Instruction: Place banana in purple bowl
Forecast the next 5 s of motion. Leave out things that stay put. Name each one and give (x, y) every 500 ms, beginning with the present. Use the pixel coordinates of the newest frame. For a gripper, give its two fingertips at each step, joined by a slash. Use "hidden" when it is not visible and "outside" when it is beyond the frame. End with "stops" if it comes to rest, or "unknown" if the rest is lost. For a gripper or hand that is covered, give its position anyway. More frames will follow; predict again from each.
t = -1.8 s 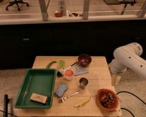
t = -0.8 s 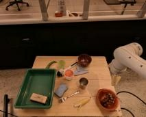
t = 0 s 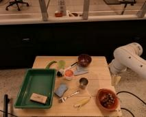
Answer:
robot's right gripper: (114, 85)/(110, 68) (114, 85)/(110, 68) (114, 85)/(110, 68) (114, 85)/(110, 68) (114, 86)/(110, 69) (113, 90)/(109, 73) (110, 97)/(106, 78) (107, 101)/(103, 82) (105, 106)/(100, 86) (102, 109)/(97, 89) (98, 111)/(93, 91)

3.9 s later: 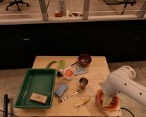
robot's right gripper: (105, 105)/(100, 85) (102, 108)/(97, 88) (99, 111)/(94, 91) (96, 113)/(91, 93) (93, 115)/(88, 95) (90, 116)/(85, 96) (90, 116)/(84, 98) outside/(85, 99) outside/(85, 99) outside/(85, 100) outside/(86, 100)

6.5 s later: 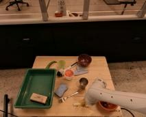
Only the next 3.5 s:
yellow banana: (82, 103) (83, 105) (83, 101) (84, 97) (84, 92) (84, 88) (85, 84) (85, 80)
robot's right gripper: (87, 107)/(86, 102) (87, 105)/(87, 104) (86, 103)/(86, 102) (87, 99)/(86, 98) (89, 94)/(89, 93) (90, 89)/(89, 88) (89, 85)/(89, 84) (89, 82)/(89, 81)

